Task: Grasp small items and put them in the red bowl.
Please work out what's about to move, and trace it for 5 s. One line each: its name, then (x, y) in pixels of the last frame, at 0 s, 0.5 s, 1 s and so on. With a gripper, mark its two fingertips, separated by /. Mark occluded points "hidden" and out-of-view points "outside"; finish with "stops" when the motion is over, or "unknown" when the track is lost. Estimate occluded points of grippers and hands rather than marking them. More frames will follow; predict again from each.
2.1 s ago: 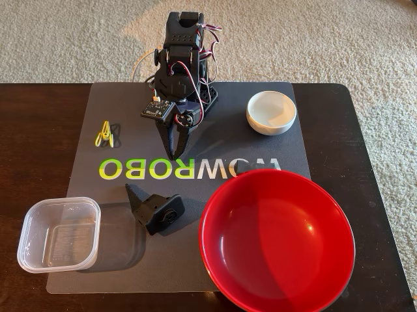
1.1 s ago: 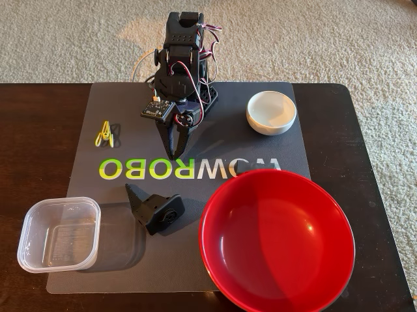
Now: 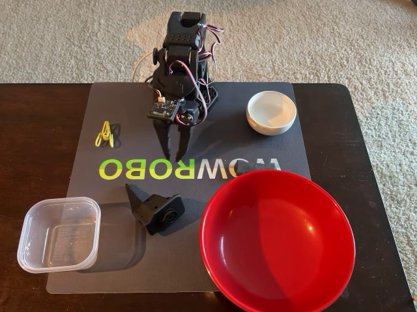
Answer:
black bone-shaped piece: (253, 169) (253, 169) (253, 169) (253, 169) (253, 169) (250, 169) (251, 165) (263, 155) (261, 156) (244, 212) (274, 253)
black robot gripper: (168, 160)/(177, 162) (200, 148)/(216, 147) (231, 137)/(254, 133) (241, 159)/(269, 157) (247, 169)/(273, 166) (254, 173)/(269, 171) (257, 166)/(264, 164) (260, 146)/(265, 145) (249, 138)/(255, 137) (238, 204)/(244, 206) (232, 199)/(274, 214)

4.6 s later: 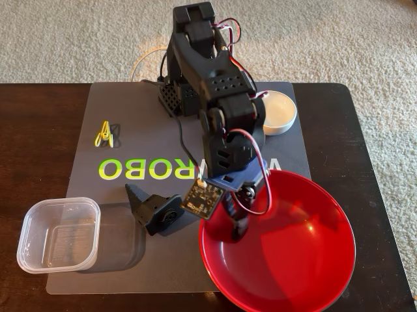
black bone-shaped piece: (240, 226) (276, 252) (286, 250) stops
small white bowl: (271, 113) (271, 113) (271, 113) (271, 113) (274, 118) (281, 129) (293, 120) (286, 171) (273, 239) (267, 249) (263, 245)
black robot gripper: (236, 220)/(242, 223) (235, 190)/(275, 200) (249, 144)/(279, 130) (251, 128)/(273, 109) (243, 136)/(264, 122) (254, 138)/(264, 132) (261, 130)/(268, 127) (257, 166)/(267, 169) (251, 214)/(265, 225) (199, 199)/(219, 218) (147, 177)/(171, 202)

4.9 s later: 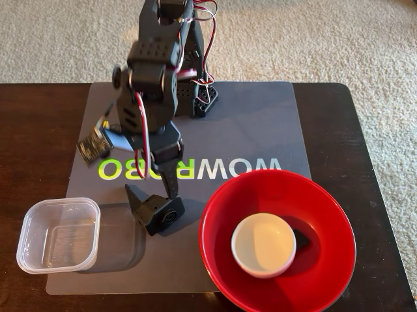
black pointed plastic part: (156, 211) (148, 207) (162, 193) (191, 172) (232, 208) (264, 237) (259, 237) stops
clear plastic container: (59, 235) (59, 235) (59, 235) (59, 235) (59, 235) (59, 235) (59, 235) (59, 234) (59, 232) (65, 214) (96, 215)
black robot gripper: (147, 174)/(173, 200) (145, 190)/(164, 212) (166, 182)/(180, 201) (201, 156)/(215, 174) (235, 192)/(252, 216) (254, 216)/(276, 245) (188, 193)/(219, 223) (65, 179)/(73, 207) (62, 189)/(73, 216) (65, 194)/(70, 202) (89, 186)/(93, 191)

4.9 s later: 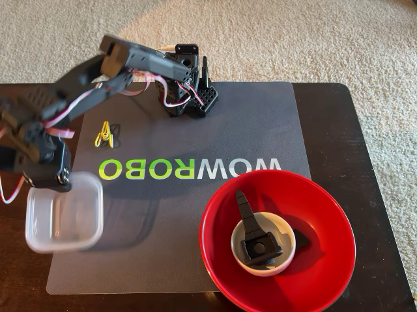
clear plastic container: (65, 213) (222, 222) (288, 213) (308, 211) (302, 212) stops
black robot gripper: (63, 185)/(68, 191) (190, 189)/(194, 192) (256, 192)/(261, 196) (263, 186)/(285, 196) (222, 167)/(256, 184) (168, 136)/(191, 157) (132, 116)/(139, 135) (111, 109)/(103, 124) (107, 117)/(101, 131) (110, 126)/(111, 143) (110, 127)/(111, 139)

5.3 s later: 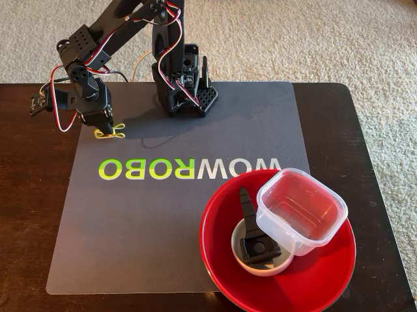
yellow wire clip: (109, 132) (124, 131) (135, 130) (135, 130) (137, 128) (138, 125) (140, 124) (141, 122) (141, 122) (142, 119) (148, 132)
black robot gripper: (110, 127)/(109, 135) (112, 129)/(111, 135) (119, 128)/(121, 135) (130, 121)/(136, 134) (131, 118)/(135, 133) (133, 116)/(134, 132) (133, 111)/(131, 128) (132, 104)/(127, 120) (135, 110)/(130, 128) (136, 113)/(133, 125) (141, 129)/(139, 135)

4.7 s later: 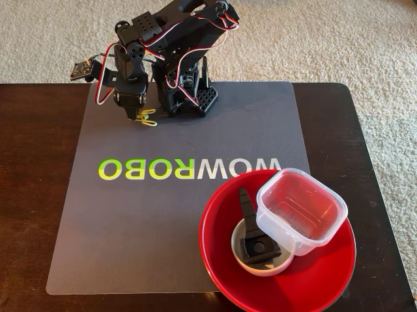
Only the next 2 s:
yellow wire clip: (143, 118) (152, 142) (175, 164) (234, 217) (227, 235)
black robot gripper: (136, 114)/(134, 120) (144, 140)/(143, 146) (167, 162)/(167, 168) (230, 209)/(236, 218) (228, 209)/(246, 233)

